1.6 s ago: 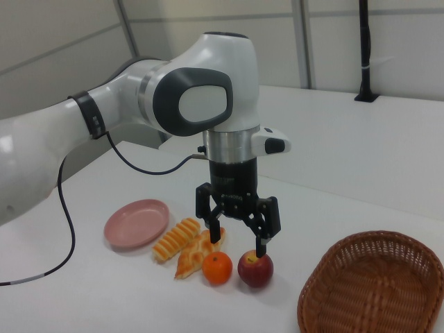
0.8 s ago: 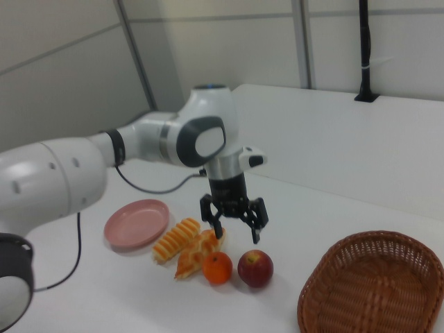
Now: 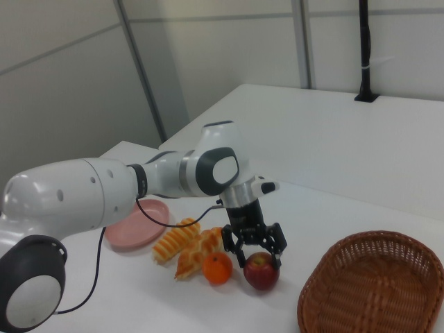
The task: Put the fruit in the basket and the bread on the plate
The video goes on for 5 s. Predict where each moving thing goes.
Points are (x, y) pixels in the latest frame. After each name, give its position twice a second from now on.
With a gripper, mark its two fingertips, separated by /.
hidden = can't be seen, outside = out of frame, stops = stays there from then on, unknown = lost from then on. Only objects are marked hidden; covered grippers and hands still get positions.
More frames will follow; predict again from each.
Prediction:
red apple: (262, 271) (295, 268) (328, 265) (356, 266) (363, 279) (370, 292) (369, 292) stops
braided bread: (199, 253) (199, 253) (199, 253) (199, 253) (199, 253) (199, 253) (199, 253) (199, 253) (183, 244) (156, 228) (128, 213)
gripper: (278, 268)/(246, 267) (282, 275)/(251, 275) (331, 260)/(299, 246) (380, 283)/(346, 265) (385, 293)/(349, 273) (315, 243)/(282, 231) (237, 229)/(208, 226) (218, 241)/(191, 242) (216, 243)/(201, 243) (206, 218)/(199, 218) (139, 195)/(132, 194)

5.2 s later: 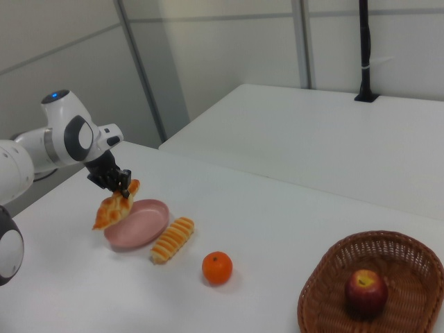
braided bread: (116, 206) (126, 210) (135, 214) (137, 215) (137, 215) (137, 215) hidden hidden hidden hidden hidden
orange: (217, 268) (217, 268) (217, 268) (217, 268) (218, 268) (221, 269) (258, 274) (305, 280) (342, 287) (343, 300) (343, 312)
gripper: (128, 196)/(121, 196) (144, 198)/(130, 197) (182, 186)/(159, 183) (213, 229)/(185, 229) (226, 266)/(198, 268) (238, 270)/(209, 273) (239, 273)/(214, 275) (303, 252)/(277, 244) (361, 308)/(332, 295) (364, 313)/(328, 299) (291, 250)/(261, 243)

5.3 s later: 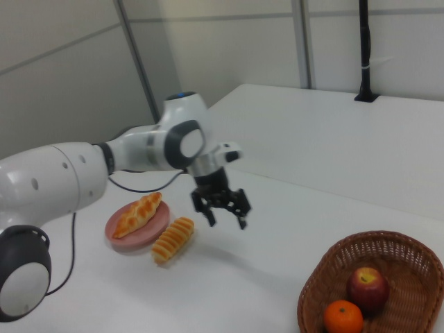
striped bread roll: (173, 240) (173, 240) (170, 234) (164, 224) (159, 214) (155, 214) (151, 219) stops
gripper: (245, 229)/(216, 226) (200, 229)/(172, 230) (182, 237)/(155, 240) (174, 243)/(161, 244) (168, 220)/(161, 221) (146, 215)/(140, 216) (151, 206)/(133, 208) (158, 182)/(133, 184) (219, 192)/(189, 185) (252, 217)/(220, 204) (259, 220)/(227, 206)

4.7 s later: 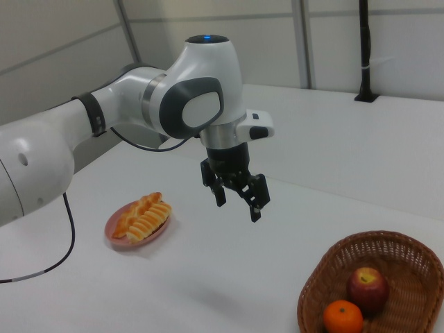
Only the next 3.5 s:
gripper: (257, 220)/(225, 206) (260, 220)/(228, 206) (268, 228)/(236, 212) (266, 230)/(234, 214) (267, 230)/(234, 214) (268, 230)/(235, 215) (266, 232)/(233, 217) (267, 234)/(233, 218)

